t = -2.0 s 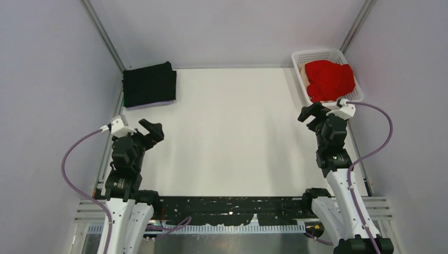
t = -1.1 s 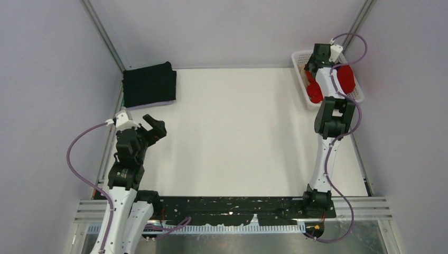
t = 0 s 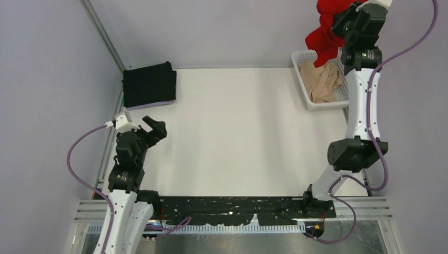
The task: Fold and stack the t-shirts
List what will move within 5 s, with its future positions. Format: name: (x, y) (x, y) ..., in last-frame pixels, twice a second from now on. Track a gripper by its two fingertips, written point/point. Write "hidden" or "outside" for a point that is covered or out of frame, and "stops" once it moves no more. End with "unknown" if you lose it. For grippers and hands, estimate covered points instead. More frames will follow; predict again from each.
red t-shirt: (330, 28) (250, 63) (235, 132) (223, 125) (223, 125) (223, 125) (223, 125) (223, 123) (218, 127) (216, 128) (214, 128)
robot's left gripper: (146, 132)/(163, 122) (149, 133)/(166, 124) (159, 135)/(175, 127) (168, 141)/(183, 132) (213, 144)/(232, 146) (224, 149)/(239, 154) (228, 149)/(232, 150) (213, 144)/(214, 144) (193, 146)/(193, 146) (190, 149)/(190, 149) (185, 145)/(185, 145)
robot's right gripper: (334, 17)/(336, 18) (253, 59)/(255, 58) (233, 121)/(234, 121) (222, 108)/(241, 110) (267, 117)/(285, 123) (277, 118)/(296, 125) (277, 120)/(295, 127) (270, 121)/(289, 125) (230, 135)/(247, 127) (230, 146)/(243, 140) (234, 139)/(234, 139)

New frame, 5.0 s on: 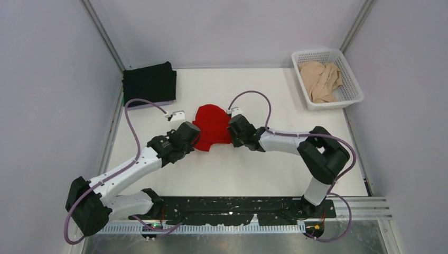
red t-shirt: (214, 128) (227, 126) (223, 125) (230, 141) (234, 142) (234, 142) (234, 142) (235, 139) (230, 138) (223, 139) (220, 141)
robot's left gripper: (185, 144)/(185, 144) (157, 115)/(158, 115) (139, 113)/(139, 113) (172, 132)/(172, 132) (180, 138)/(180, 138) (182, 138)/(183, 137) (182, 138)/(183, 138) (179, 137)/(180, 136) (164, 120)/(165, 120) (111, 105)/(111, 104) (88, 108)/(89, 107)
robot's right gripper: (234, 139)/(235, 139) (268, 96)/(269, 96) (290, 101)/(290, 101) (274, 136)/(286, 138) (260, 126)/(279, 119) (235, 115)/(244, 102) (240, 130)/(245, 118) (245, 116)/(246, 116) (271, 83)/(272, 83) (322, 73)/(323, 73) (338, 86)/(339, 86)

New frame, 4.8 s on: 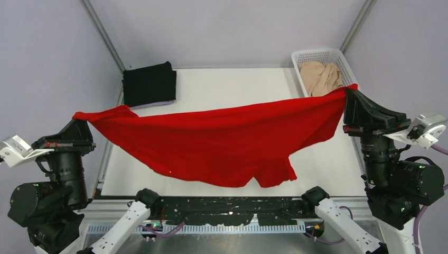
red t-shirt: (218, 139) (224, 145) (225, 147) (226, 146) (226, 146) (227, 146) (227, 144) (227, 142) (213, 141) (212, 135) (217, 138)
robot's left gripper: (81, 111)/(81, 111) (144, 98)/(145, 98) (162, 105)/(181, 98) (188, 154)/(208, 151) (164, 147)/(183, 138) (170, 144)/(182, 138) (183, 137)/(183, 137) (177, 131)/(177, 131) (162, 107)/(162, 107) (112, 103)/(113, 103) (119, 89)/(119, 89)
robot's right gripper: (348, 83)/(350, 83) (298, 105)/(299, 105) (283, 118)/(304, 123) (264, 124)/(282, 125) (255, 150)/(274, 148) (243, 192)/(257, 181) (250, 186)/(255, 183) (256, 170)/(257, 169) (274, 130)/(275, 130) (315, 110)/(316, 109) (316, 92)/(317, 92)

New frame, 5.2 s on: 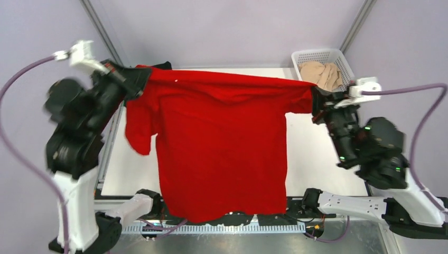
red t-shirt: (218, 139) (227, 140) (229, 133) (229, 132) (229, 132) (237, 137) (239, 138) (239, 138) (239, 138) (243, 142) (246, 145)
robot's left gripper: (150, 66)/(150, 66) (193, 76)/(194, 75) (198, 77)/(213, 70) (199, 102)/(214, 94) (201, 134)/(214, 126) (238, 158)/(251, 153) (244, 151)/(260, 150) (205, 142)/(222, 137) (207, 149)/(223, 143) (208, 173)/(225, 170) (197, 139)/(217, 137)
robot's right gripper: (311, 86)/(313, 86) (286, 93)/(287, 93) (269, 82)/(287, 85) (252, 115)/(269, 117) (247, 122)/(264, 125) (225, 95)/(240, 98) (216, 97)/(230, 98) (250, 113)/(267, 115) (259, 134)/(276, 138) (281, 118)/(298, 124) (273, 116)/(293, 119)

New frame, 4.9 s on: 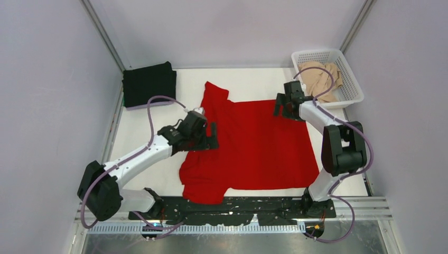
red t-shirt: (246, 145) (246, 145) (246, 145) (245, 145) (237, 142) (237, 142) (236, 140) (234, 132) (232, 121) stops
robot's left gripper: (198, 147)/(218, 145) (204, 129)/(219, 130) (205, 129)/(214, 130) (192, 123)/(193, 123) (161, 114)/(173, 113) (168, 123)/(188, 119) (190, 134)/(208, 129) (189, 123)/(206, 115) (190, 112)/(206, 104) (183, 135)/(203, 130) (175, 184)/(192, 181)
robot's right gripper: (277, 115)/(296, 119) (271, 133)/(290, 136) (272, 133)/(291, 136) (273, 134)/(291, 137) (273, 133)/(292, 136) (273, 130)/(292, 133) (269, 132)/(288, 135) (267, 119)/(284, 122) (265, 108)/(282, 112) (282, 116)/(300, 121) (289, 127)/(308, 135)

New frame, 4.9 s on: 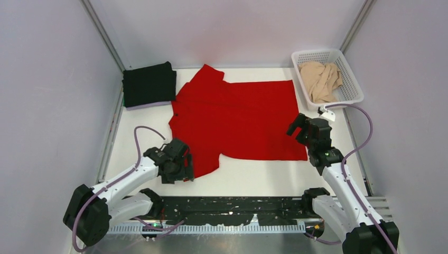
red t-shirt: (232, 121) (232, 121) (232, 121) (231, 124) (230, 127) (230, 127) (230, 129) (230, 131) (232, 129) (232, 122) (232, 117)
robot's left gripper: (174, 182)/(192, 179) (180, 180)/(192, 178) (191, 177)/(192, 177) (191, 188)/(192, 188) (188, 192)/(189, 192) (188, 192)/(189, 192) (186, 194)/(187, 194) (189, 193)/(189, 193) (202, 163)/(203, 163) (194, 138)/(195, 137) (190, 123)/(191, 122)
robot's right gripper: (290, 126)/(308, 135) (288, 128)/(307, 136) (292, 130)/(310, 139) (300, 144)/(317, 157) (297, 156)/(310, 166) (300, 157)/(303, 160) (304, 160)/(305, 160) (303, 163)/(304, 164) (299, 153)/(299, 153) (299, 136)/(300, 136) (298, 122)/(298, 122)

